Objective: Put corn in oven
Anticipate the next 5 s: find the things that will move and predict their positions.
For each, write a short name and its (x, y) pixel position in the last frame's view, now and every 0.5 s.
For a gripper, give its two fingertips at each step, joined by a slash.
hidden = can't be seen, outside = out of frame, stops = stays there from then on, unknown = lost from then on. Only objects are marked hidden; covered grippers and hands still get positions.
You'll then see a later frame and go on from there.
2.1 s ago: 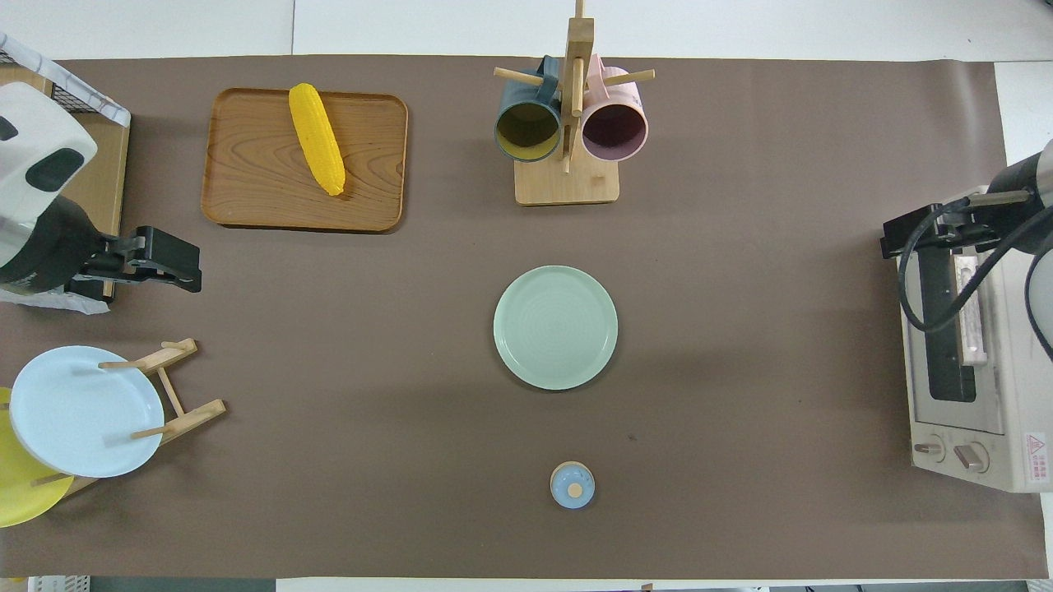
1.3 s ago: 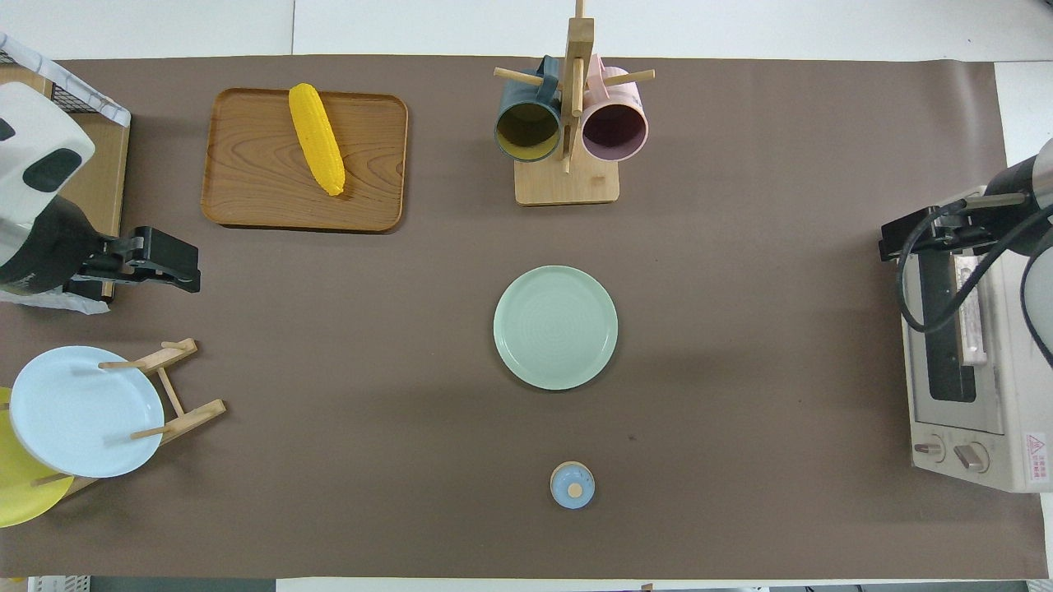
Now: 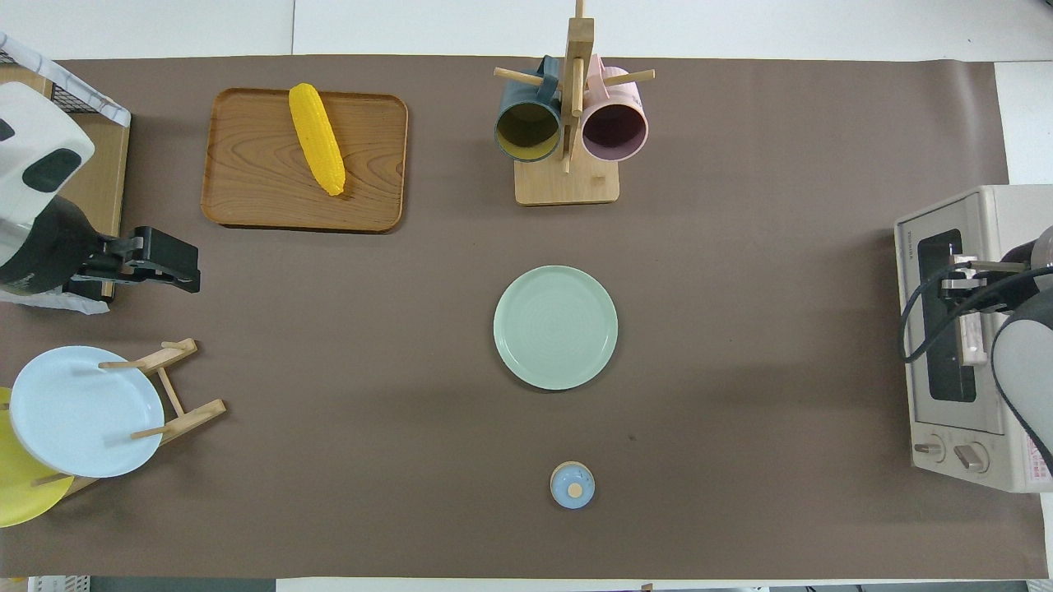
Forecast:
yellow corn cob: (316, 138) (316, 138) (316, 138) (316, 138) (316, 138) (316, 138) (316, 138) (315, 139) (313, 143) (308, 135) (399, 223)
toaster oven door with glass window: (946, 312) (946, 312) (945, 312) (936, 313) (897, 317) (868, 320) (858, 321) stops
robot's left gripper: (186, 277)/(93, 287) (186, 276)/(93, 286) (214, 234)/(129, 254) (298, 189)/(231, 205) (344, 153)/(286, 166) (336, 144)/(279, 154) (339, 130)/(283, 142) (334, 132)/(289, 142) (327, 131)/(296, 139) (332, 137)/(297, 149) (495, 272)/(459, 284)
robot's right gripper: (955, 302)/(955, 302) (974, 320)/(973, 320) (979, 323)/(978, 323) (950, 316)/(950, 316) (866, 301)/(865, 301) (817, 297)/(817, 297) (800, 298)/(799, 298) (777, 297)/(777, 297) (764, 295)/(761, 294) (778, 295)/(750, 293) (764, 293)/(763, 293)

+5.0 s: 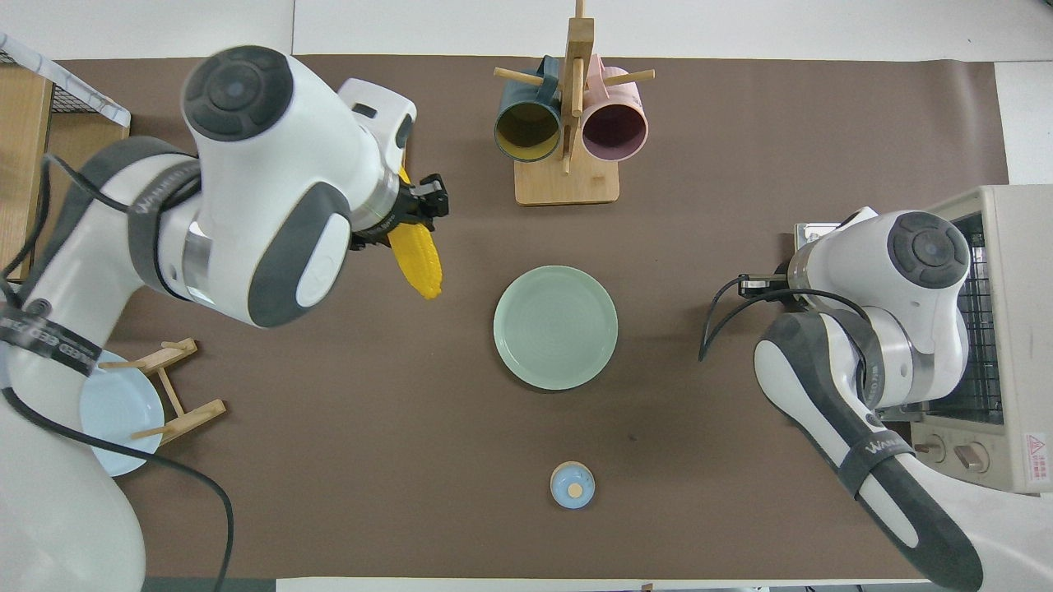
yellow corn cob: (410, 233) (551, 326) (559, 327) (559, 327) (559, 327) hidden (560, 327) (588, 335) (724, 311) (888, 331) hidden
pale green plate: (556, 327) (556, 327) (556, 327) (556, 327) (556, 327) hidden (556, 327) (584, 335) (708, 310) (862, 327) hidden
robot's left gripper: (507, 283)/(471, 294) (569, 321)/(536, 327) (576, 321)/(543, 324) (576, 311)/(517, 319) (456, 261)/(388, 278) (292, 234)/(218, 247) (225, 266)/(142, 276) (197, 306)/(105, 315) (195, 271)/(101, 280) (211, 265)/(121, 274) (210, 265)/(119, 273)
robot's right gripper: (764, 293)/(763, 293) (762, 294)/(749, 293) (766, 296)/(724, 294) (768, 294)/(723, 292) (691, 285)/(628, 277) (545, 295)/(484, 284) (519, 318)/(475, 311) (519, 333)/(515, 333) (622, 295)/(620, 295) (796, 306)/(793, 306) (899, 314)/(896, 314)

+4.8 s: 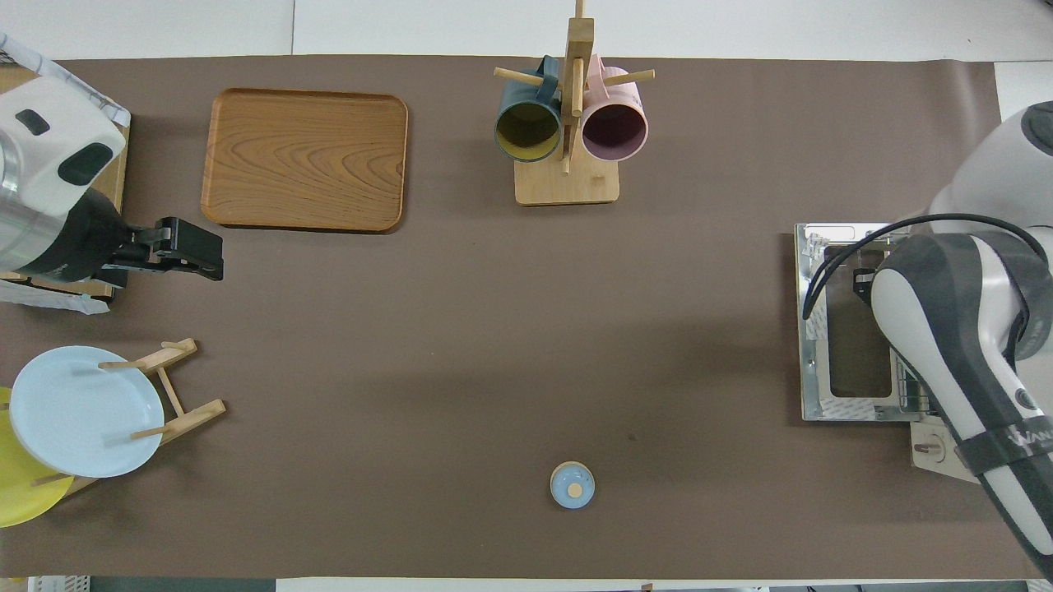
toaster oven door with glass window: (854, 322) (854, 322) (854, 322) (854, 322) (854, 322) (854, 322) (854, 322) (854, 322) (854, 322) (854, 322) (889, 318)
robot's left gripper: (210, 265)/(119, 273) (207, 264)/(115, 272) (205, 264)/(113, 272) (203, 264)/(111, 272) (197, 263)/(105, 271) (190, 261)/(98, 271) stops
robot's right gripper: (883, 313)/(880, 313) (900, 321)/(897, 320) (894, 322)/(891, 321) (891, 324)/(888, 323) (913, 328)/(879, 326) (922, 311)/(892, 309) (820, 292)/(819, 292) (780, 295)/(779, 295) (769, 307)/(768, 307) (780, 320)/(779, 320) (801, 322)/(801, 323)

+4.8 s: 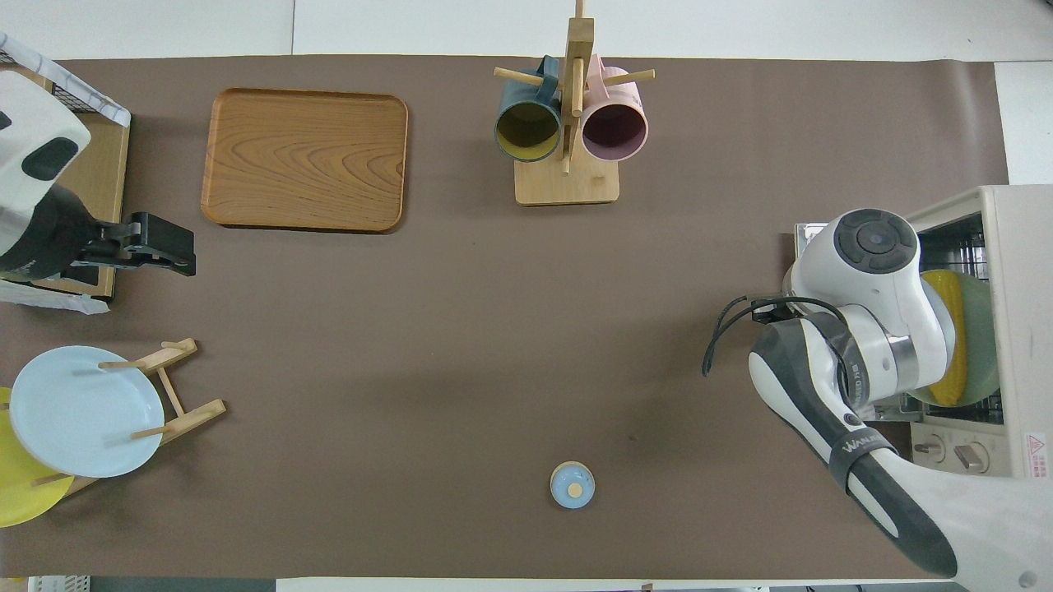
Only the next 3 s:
pale green plate: (948, 339) hidden hidden (981, 334) stops
toaster oven door with glass window: (854, 322) (936, 313) (944, 312) stops
robot's right gripper: (794, 323)/(794, 323) (862, 314)/(862, 314) (982, 304)/(976, 305) (988, 265)/(943, 264) (987, 276)/(901, 275) (998, 269)/(910, 268) (1004, 259)/(915, 258)

